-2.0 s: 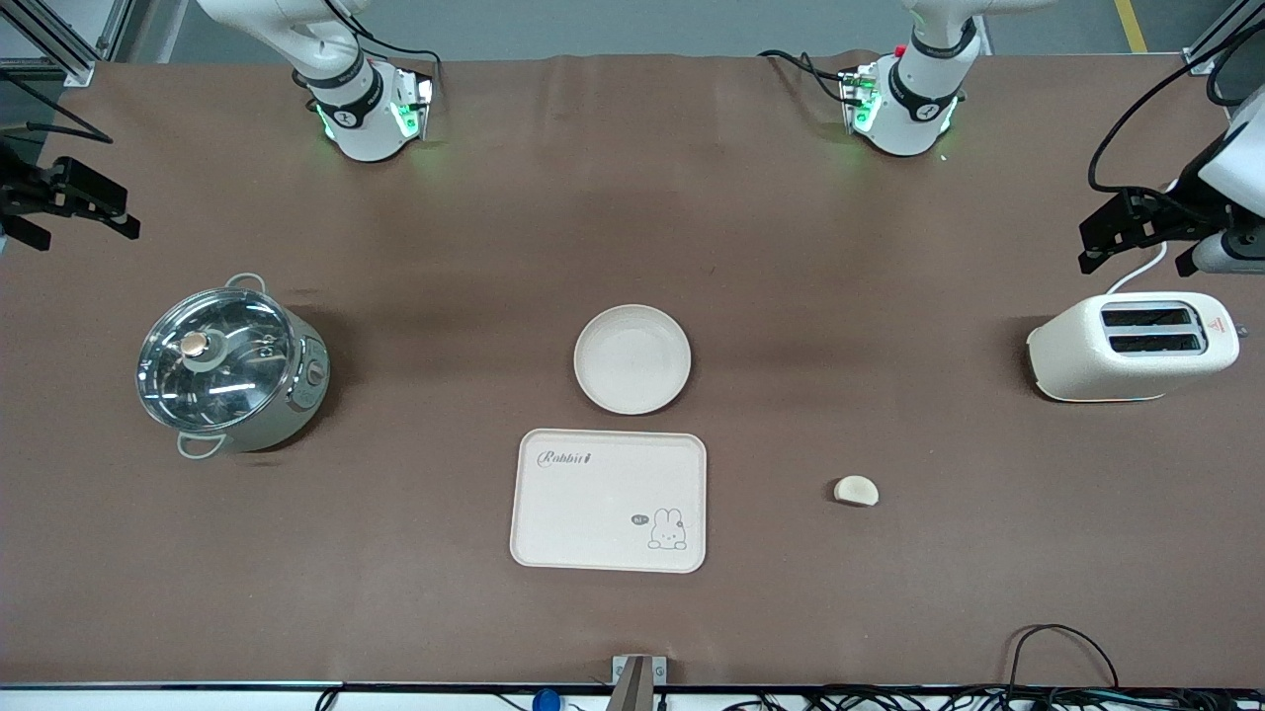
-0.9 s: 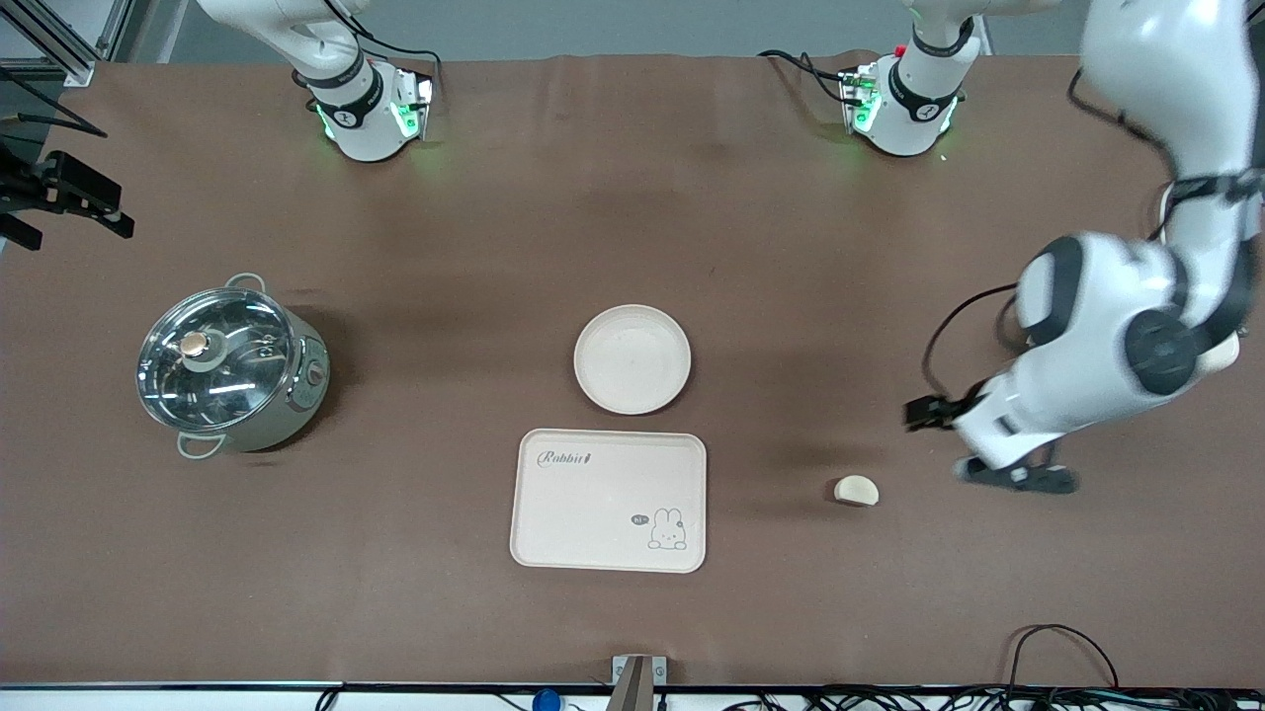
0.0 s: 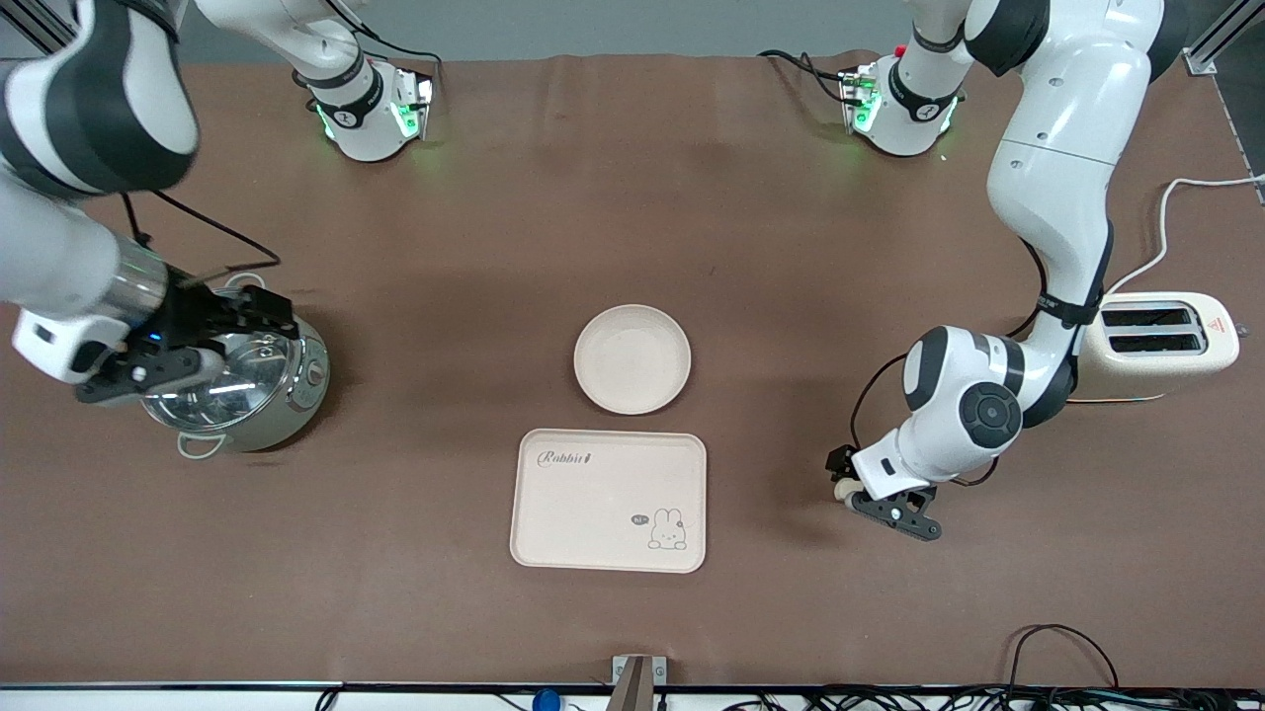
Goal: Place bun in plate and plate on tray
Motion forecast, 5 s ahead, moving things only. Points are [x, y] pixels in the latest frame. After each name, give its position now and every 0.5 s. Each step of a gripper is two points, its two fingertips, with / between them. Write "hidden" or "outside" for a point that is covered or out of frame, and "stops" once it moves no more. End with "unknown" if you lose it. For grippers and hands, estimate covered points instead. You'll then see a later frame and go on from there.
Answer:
small pale bun: [856, 490] [854, 490] [828, 488] hidden hidden hidden [668, 348] stops
robot's left gripper: [835, 477]/[887, 498] [846, 488]/[866, 496] [813, 482]/[820, 483] [643, 376]/[648, 375] [626, 364]/[646, 361] [616, 373]/[668, 362] [747, 422]/[809, 413] [867, 385]/[939, 380] [1048, 314]/[1129, 321] [1079, 249]/[1170, 257] [1058, 253]/[1148, 263]
robot's right gripper: [231, 354]/[298, 334] [353, 391]/[412, 368] [385, 395]/[440, 373] [393, 403]/[447, 382] [394, 403]/[448, 382] [396, 402]/[450, 381] [456, 394]/[505, 373] [520, 388]/[565, 368] [552, 378]/[586, 363] [569, 373]/[595, 361] [577, 371]/[591, 365]

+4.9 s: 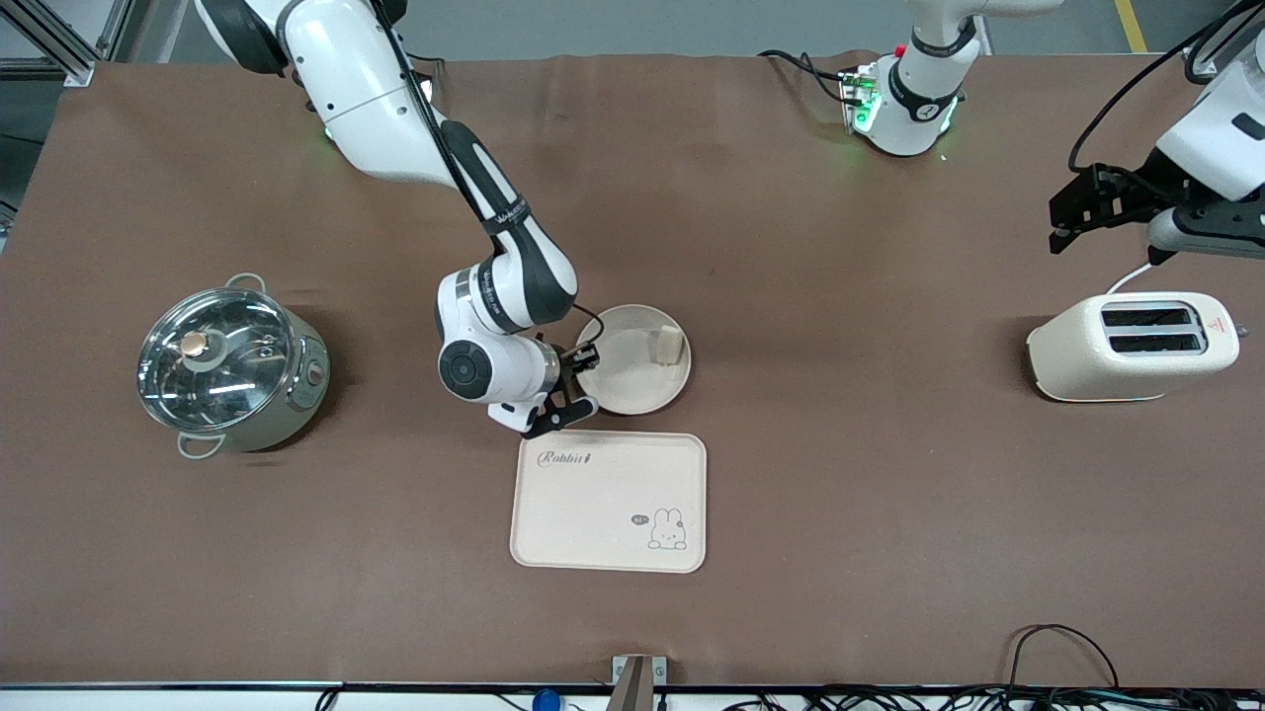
small pale bun: [668, 348] [668, 348] [671, 352] [678, 375] [682, 418] [651, 491] [650, 500] [649, 508] stops
round cream plate: [632, 359] [632, 359] [637, 364] [642, 384] [643, 420] [607, 487] [608, 495] [608, 503] stops
robot's right gripper: [575, 371]/[592, 363] [580, 370]/[588, 366] [583, 372]/[585, 371] [593, 382]/[595, 382] [589, 410]/[590, 410] [553, 470]/[555, 470] [546, 491]/[548, 492] [554, 493]/[556, 493] [543, 494]/[565, 498] [470, 495]/[522, 494] [346, 489]/[411, 487]

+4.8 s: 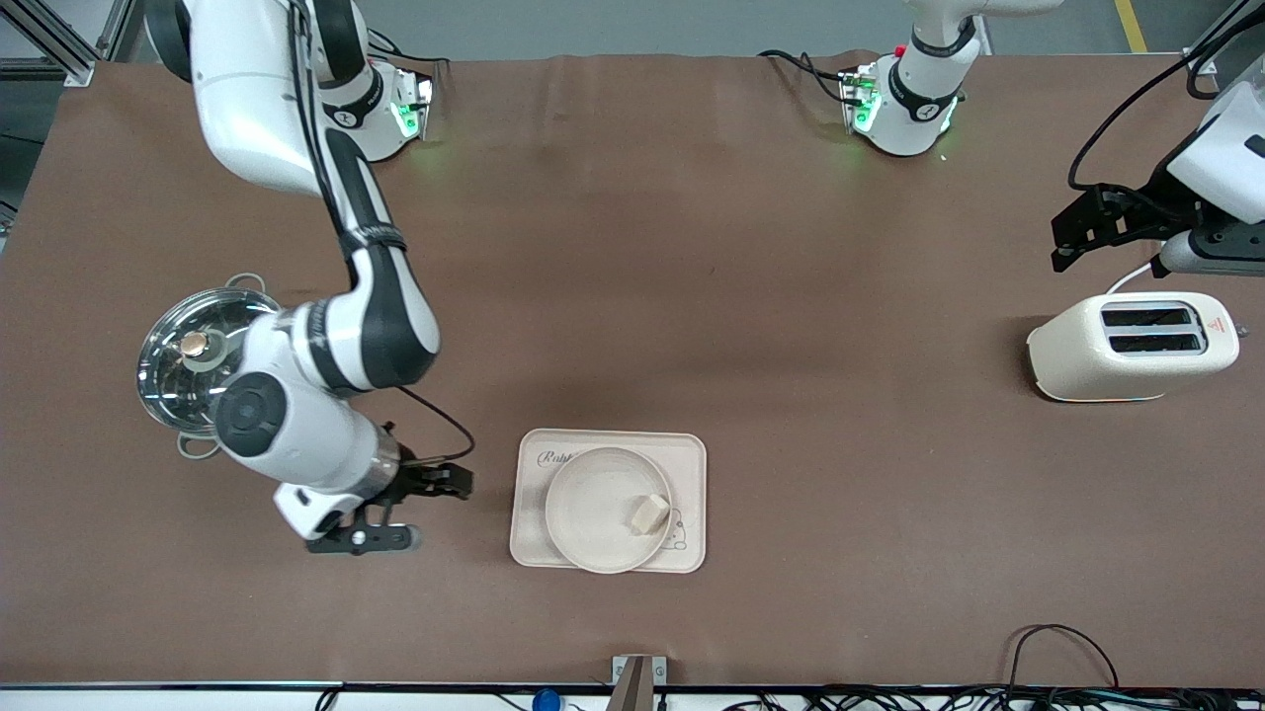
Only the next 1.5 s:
robot's right gripper: [403, 497]/[463, 494] [253, 450]/[322, 448] [96, 347]/[177, 343] [61, 234]/[142, 228]

